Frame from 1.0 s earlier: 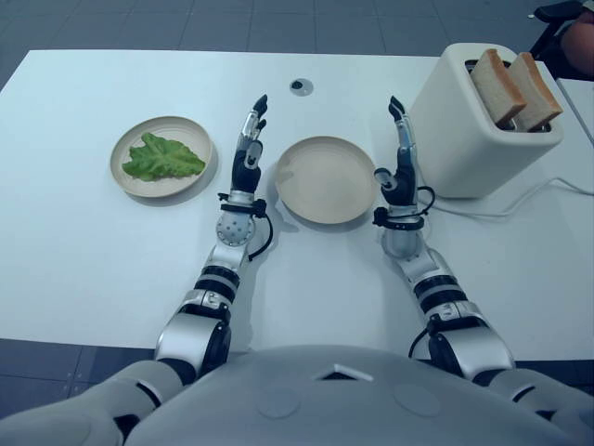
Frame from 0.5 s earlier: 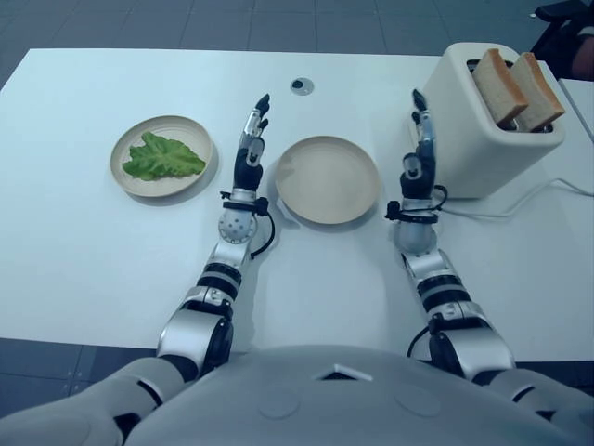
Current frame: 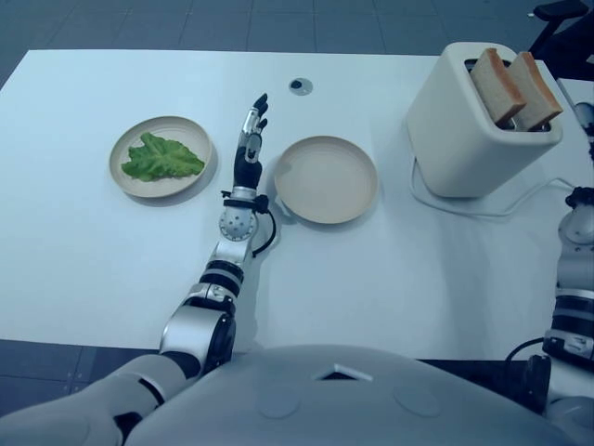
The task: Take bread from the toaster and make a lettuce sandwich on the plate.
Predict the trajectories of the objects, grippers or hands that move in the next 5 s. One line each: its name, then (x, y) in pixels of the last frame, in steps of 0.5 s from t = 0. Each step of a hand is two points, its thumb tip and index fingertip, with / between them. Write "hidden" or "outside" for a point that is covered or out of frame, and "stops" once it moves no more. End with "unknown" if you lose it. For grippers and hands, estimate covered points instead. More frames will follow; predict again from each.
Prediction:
white bread slice: (533, 95) (533, 95) (537, 89) (542, 84) (410, 107) (329, 136) (327, 171) (324, 206) stops
white bread slice: (496, 89) (496, 89) (503, 87) (510, 85) stops
green lettuce leaf: (162, 158) (162, 158) (162, 158) (162, 158) (162, 158) (162, 158) (162, 158) (162, 158) (177, 138) (243, 152) (325, 194)
round beige plate: (327, 179) (327, 179) (327, 179) (327, 179) (327, 179) (325, 183) (321, 193) (317, 203) stops
round beige plate: (162, 156) (162, 156) (162, 156) (162, 156) (162, 156) (162, 156) (162, 156) (162, 156) (152, 153) (147, 151) (147, 151)
left robot hand: (255, 137)/(265, 95) (251, 133)/(260, 92) (250, 133)/(260, 91) (250, 133)/(261, 90) (241, 124)/(249, 81) (230, 126)/(230, 83) (216, 144)/(201, 101) (201, 163)/(172, 120) (196, 141)/(178, 111) (247, 159)/(242, 135) (323, 204)/(327, 170)
right robot hand: (578, 106)/(592, 72) (525, 127)/(585, 87) (536, 118)/(578, 89) (547, 109)/(571, 91) (434, 111)/(450, 95) (364, 125)/(372, 105) (357, 157)/(357, 127) (351, 190)/(343, 149) (350, 198)/(340, 148) (355, 198)/(345, 141) (414, 167)/(424, 114)

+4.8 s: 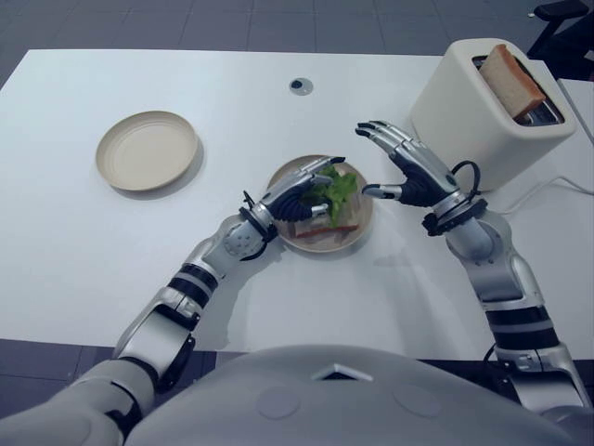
white bread slice: (324, 204) (315, 208) (312, 210) (312, 210) (312, 210) (311, 212) (312, 214) (314, 217) (319, 202) (329, 163) (338, 131)
white bread slice: (510, 85) (510, 85) (509, 82) (504, 46) (355, 138) (318, 195) (318, 198) (318, 200) (325, 186) (340, 147) (353, 116)
green lettuce leaf: (329, 192) (320, 198) (316, 200) (316, 200) (316, 200) (315, 203) (315, 206) (316, 209) (321, 195) (333, 155) (343, 123)
round beige plate: (320, 203) (314, 207) (312, 208) (312, 208) (312, 208) (311, 210) (312, 212) (312, 215) (318, 200) (332, 160) (343, 127)
left robot hand: (329, 206)/(331, 179) (315, 200)/(319, 157) (302, 196)/(306, 144) (279, 184)/(280, 125) (218, 159)/(205, 69) (265, 205)/(277, 125) (271, 241)/(281, 187) (277, 278)/(286, 250) (271, 270)/(281, 251) (248, 196)/(263, 158) (230, 137)/(248, 84)
right robot hand: (364, 190)/(356, 131) (488, 131)/(526, 89) (512, 106)/(555, 71) (520, 58)/(550, 42) (382, 130)/(394, 104) (333, 174)/(338, 158) (342, 222)/(342, 208) (352, 271)/(346, 257) (359, 271)/(350, 252) (364, 200)/(355, 165) (368, 142)/(359, 96)

